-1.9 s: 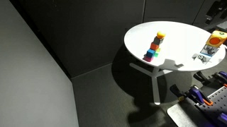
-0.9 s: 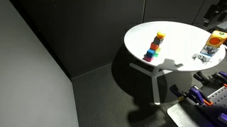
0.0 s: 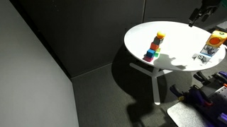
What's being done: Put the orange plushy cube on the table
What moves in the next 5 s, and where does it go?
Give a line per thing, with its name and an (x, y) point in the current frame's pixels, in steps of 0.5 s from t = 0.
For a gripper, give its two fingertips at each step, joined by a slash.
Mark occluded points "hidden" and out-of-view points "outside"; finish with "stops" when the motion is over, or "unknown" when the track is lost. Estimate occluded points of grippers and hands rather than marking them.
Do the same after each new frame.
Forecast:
gripper: (203, 22)/(191, 27) (197, 23)/(186, 27) (196, 26)/(185, 28) (200, 26)/(189, 28) (202, 25)/(192, 28) (204, 24)/(196, 27) (204, 24)/(196, 27) (207, 26)/(199, 29) (213, 27)/(205, 31) (218, 28)/(211, 33) (220, 28)/(213, 34)

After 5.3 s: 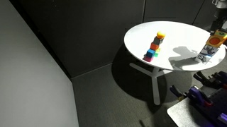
orange plush cube: (217, 39) (217, 39) (217, 39) (216, 38) (215, 37) (209, 35) (201, 33) (192, 32) (182, 34) (174, 36) (172, 39)
gripper: (219, 29)/(212, 35) (220, 31)/(213, 36) (218, 33)/(214, 37) (216, 34)/(214, 36) (214, 33)/(212, 34) (210, 30)/(208, 31) (201, 29)/(200, 30) (192, 28)/(191, 29) (182, 30)/(180, 31) (174, 32)/(173, 33) (171, 35)/(170, 36)

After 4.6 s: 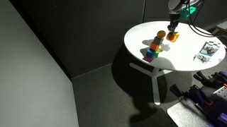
orange plush cube: (173, 36) (171, 39) (170, 42) (167, 45) stops
gripper: (173, 33)/(172, 34) (171, 35)/(170, 36) (170, 38)/(168, 39) (167, 40)/(166, 41) (167, 41)/(164, 43) (169, 39)/(162, 43) (169, 36)/(163, 39) (170, 32)/(164, 36) (173, 28)/(166, 31) (177, 24)/(169, 27) (183, 21)/(175, 24)

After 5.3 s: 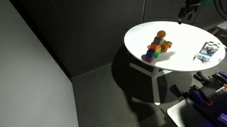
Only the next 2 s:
gripper: (189, 20)/(180, 24) (199, 18)/(189, 21) (208, 15)/(198, 19) (216, 10)/(205, 14) (218, 9)/(207, 13)

